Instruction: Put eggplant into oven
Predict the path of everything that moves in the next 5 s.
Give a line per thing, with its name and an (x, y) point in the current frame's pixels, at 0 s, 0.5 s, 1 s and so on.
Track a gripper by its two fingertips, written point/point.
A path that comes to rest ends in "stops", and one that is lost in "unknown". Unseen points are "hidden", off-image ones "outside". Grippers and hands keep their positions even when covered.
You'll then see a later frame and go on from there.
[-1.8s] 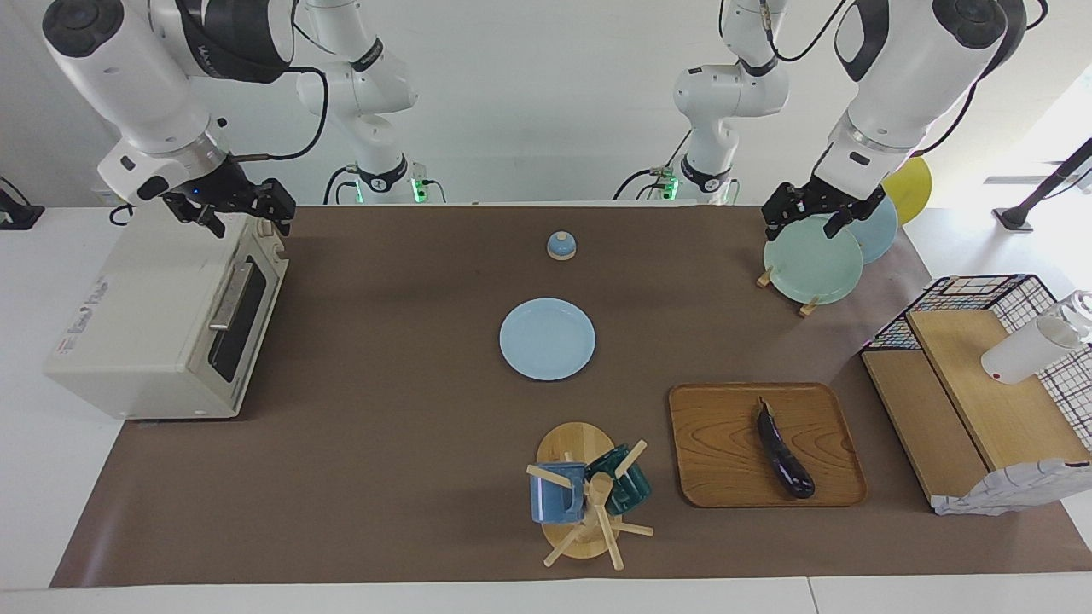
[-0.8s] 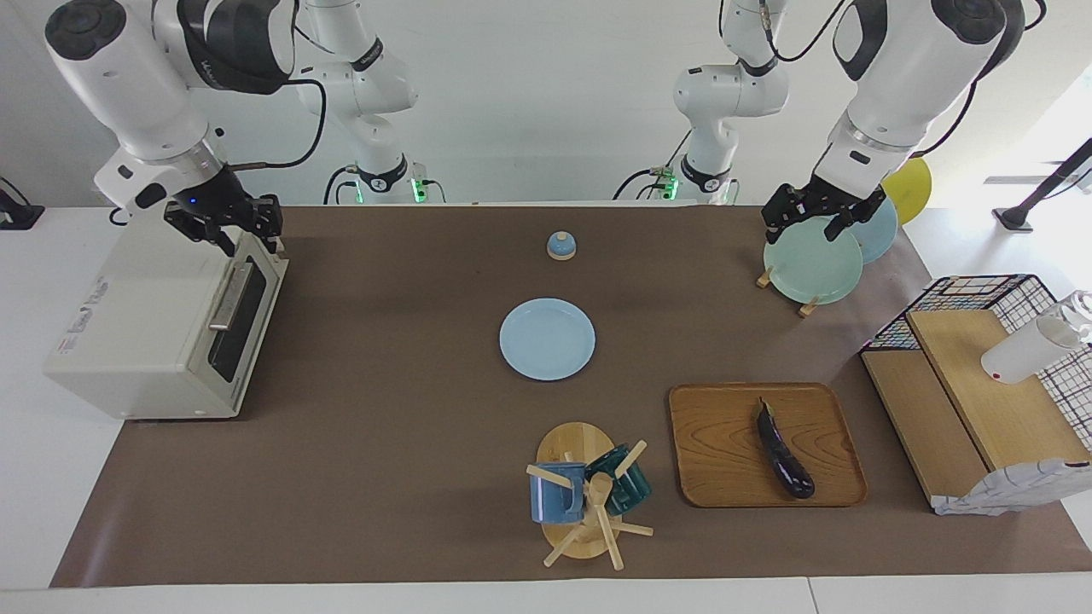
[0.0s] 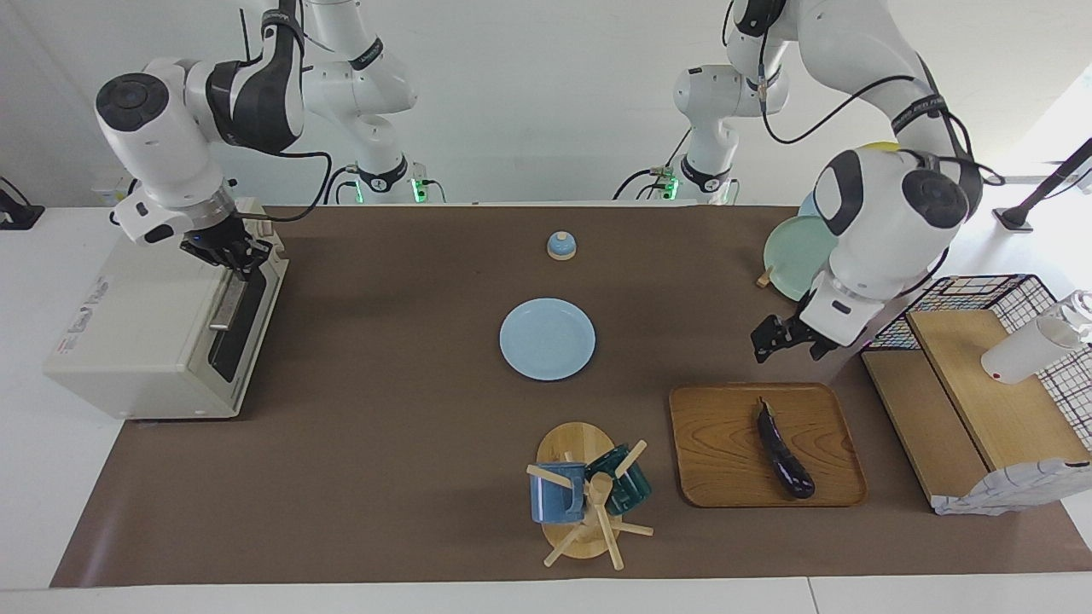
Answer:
dark purple eggplant: (785, 454) (785, 454) (785, 454) (785, 456) (774, 427) (737, 376) (610, 321) (574, 327) (548, 334) stops
oven door with glass window: (244, 319) (244, 319) (245, 319) (260, 325) (281, 336) (297, 345) stops
robot's left gripper: (763, 360)/(814, 357) (758, 439)/(809, 440) (756, 452)/(807, 453) (753, 454)/(795, 455) (770, 443)/(787, 443) (722, 362)/(739, 360) (592, 313)/(608, 312) (547, 322)/(562, 322) (536, 330)/(550, 331) (563, 324)/(608, 323) (725, 294)/(775, 293)
robot's right gripper: (244, 277)/(245, 277) (237, 282)/(238, 282) (234, 285)/(235, 285) (267, 292)/(267, 292) (337, 340)/(338, 340) (348, 355)/(349, 355) (376, 358)/(379, 358) (347, 338)/(386, 338) (340, 337)/(389, 333) (344, 336)/(393, 331) (468, 311)/(519, 305)

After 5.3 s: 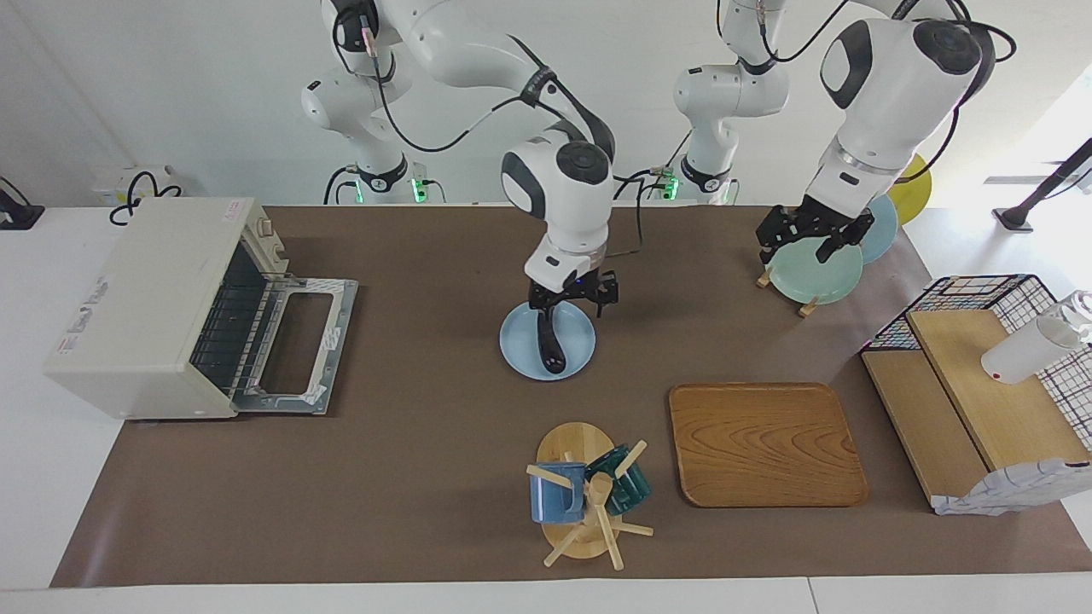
dark purple eggplant: (549, 339) (549, 339) (549, 339) (500, 334) (372, 330) (274, 328) (226, 329) (220, 326) (256, 319) stops
light blue plate: (548, 338) (548, 338) (548, 338) (510, 335) (395, 330) (298, 327) (250, 327) stops
robot's left gripper: (767, 259)/(820, 258) (774, 231)/(829, 229) (776, 255)/(830, 252) (772, 253)/(827, 251) (787, 253)/(842, 251) stops
robot's right gripper: (547, 319)/(595, 316) (581, 332)/(617, 328) (587, 336)/(594, 335) (567, 329)/(569, 329) (450, 325)/(451, 325) (331, 303)/(333, 303) (283, 311)/(285, 311) (282, 310)/(290, 309) (288, 317)/(318, 312) (360, 343)/(360, 343) (354, 352)/(355, 352)

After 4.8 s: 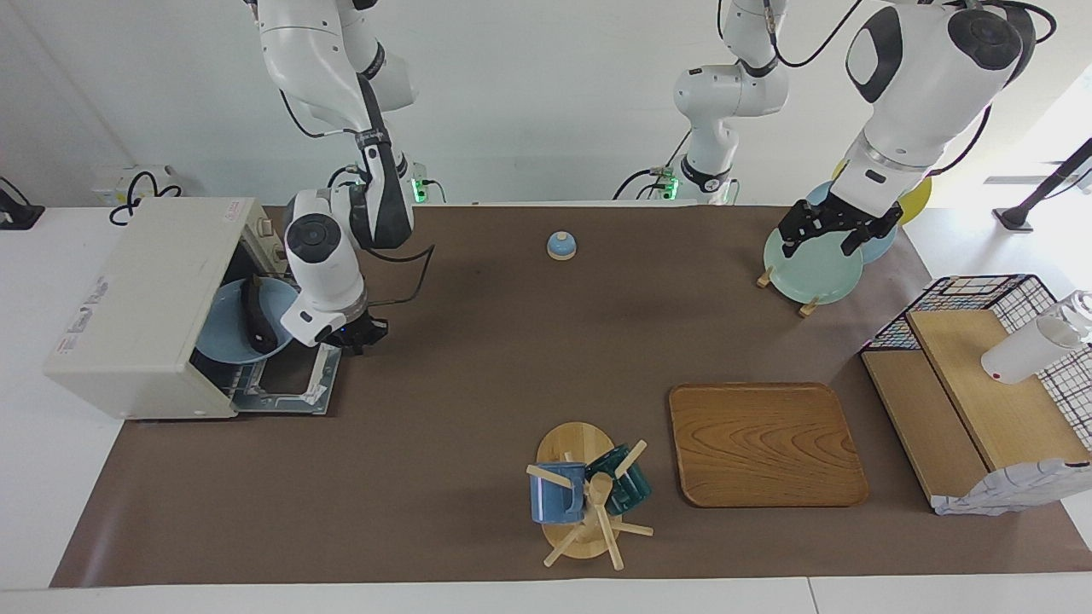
dark purple eggplant: (258, 317) (258, 317) (236, 311) hidden hidden hidden hidden hidden hidden hidden hidden
light blue plate: (246, 321) (246, 321) (232, 316) (211, 317) (201, 317) stops
oven door with glass window: (297, 345) (297, 343) (285, 336) (262, 327) (251, 322) stops
robot's right gripper: (358, 352)/(359, 352) (347, 350)/(347, 350) (324, 329)/(325, 329) (252, 288)/(252, 288) (257, 249)/(261, 248) (300, 312)/(303, 312) (270, 302)/(274, 302) (248, 285)/(255, 285) (231, 256)/(275, 250) (218, 245)/(277, 240) (217, 245)/(278, 240)

